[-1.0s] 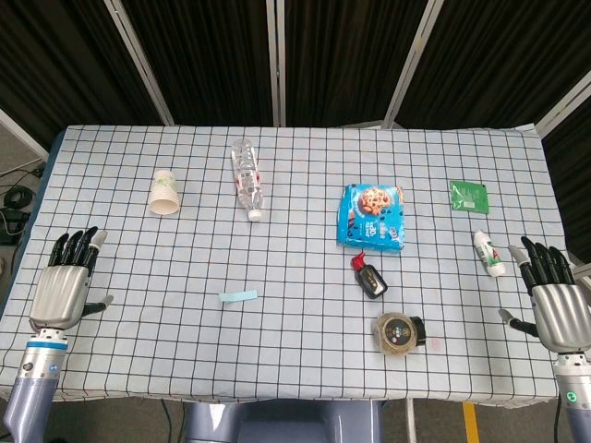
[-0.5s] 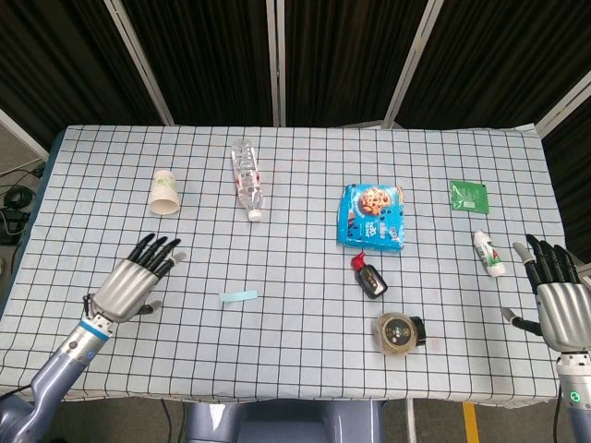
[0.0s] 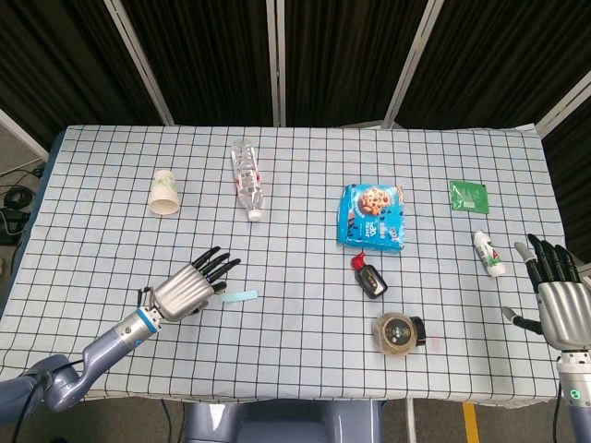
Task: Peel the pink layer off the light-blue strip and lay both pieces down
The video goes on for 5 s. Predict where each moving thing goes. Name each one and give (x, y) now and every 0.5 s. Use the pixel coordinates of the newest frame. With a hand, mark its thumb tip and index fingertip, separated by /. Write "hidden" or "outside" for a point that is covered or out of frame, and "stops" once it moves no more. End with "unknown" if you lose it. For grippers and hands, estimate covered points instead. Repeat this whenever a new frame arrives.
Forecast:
light-blue paper strip: (238, 296) (238, 296) (238, 296) (242, 291) (261, 267) (307, 232) (323, 222) (321, 226) (327, 227) (332, 224) (331, 225)
left robot hand: (206, 303)/(223, 292) (218, 301)/(227, 295) (221, 300)/(228, 295) (228, 292)/(235, 288) (254, 262)/(260, 259) (303, 224)/(308, 220) (319, 216)/(322, 211) (318, 220)/(320, 214) (321, 220)/(324, 214) (328, 219)/(331, 214) (328, 219)/(331, 214)
right robot hand: (504, 308)/(516, 244) (506, 307)/(520, 243) (506, 307)/(521, 243) (497, 305)/(510, 242) (449, 292)/(452, 237) (374, 269)/(371, 220) (348, 256)/(351, 215) (339, 246)/(346, 219) (333, 243)/(340, 221) (332, 241)/(338, 222) (336, 237)/(339, 227)

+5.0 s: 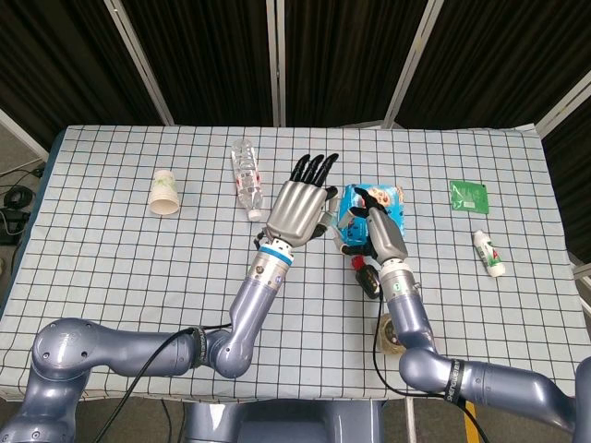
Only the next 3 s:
light-blue paper strip: (331, 225) (333, 226) (335, 220) (314, 213) (251, 220) (193, 254) (193, 254)
pink paper strip: hidden hidden hidden (353, 247) (367, 257) (324, 278) (324, 278)
left robot hand: (328, 219)/(331, 214) (331, 220)/(333, 215) (331, 215)/(334, 211) (307, 212)/(310, 207) (242, 221)/(245, 216) (178, 260)/(177, 193) (95, 300)/(78, 234)
right robot hand: (336, 237)/(339, 227) (338, 236)/(340, 231) (342, 241)/(344, 236) (356, 253)/(359, 242) (366, 261)/(373, 236) (403, 276)/(404, 217) (492, 304)/(498, 241)

